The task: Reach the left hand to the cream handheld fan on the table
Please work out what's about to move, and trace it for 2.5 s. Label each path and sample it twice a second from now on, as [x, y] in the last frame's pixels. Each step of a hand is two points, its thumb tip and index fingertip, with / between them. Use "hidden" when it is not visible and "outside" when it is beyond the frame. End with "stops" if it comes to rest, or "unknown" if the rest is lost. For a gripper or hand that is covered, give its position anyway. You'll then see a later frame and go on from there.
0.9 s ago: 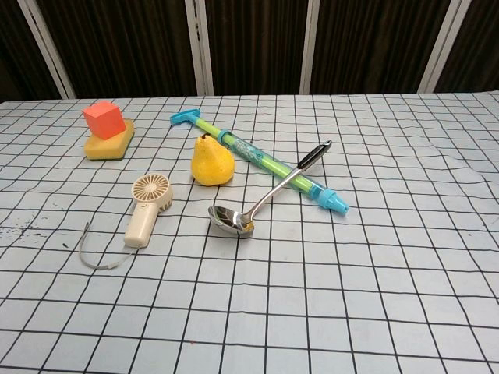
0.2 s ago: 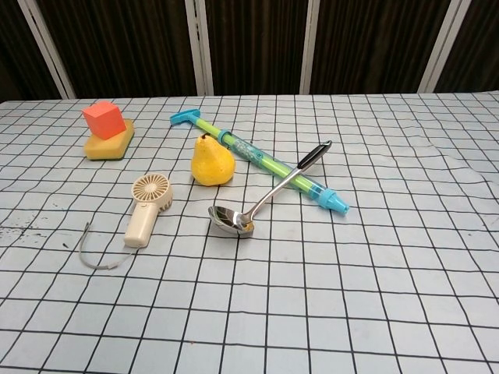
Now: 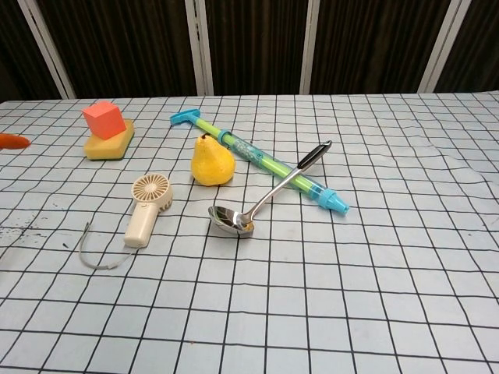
gray robot hand with orange fingertips: [0, 183]/[30, 143] [92, 224]/[124, 193] [110, 228]/[139, 199] [115, 231]/[143, 203] stops

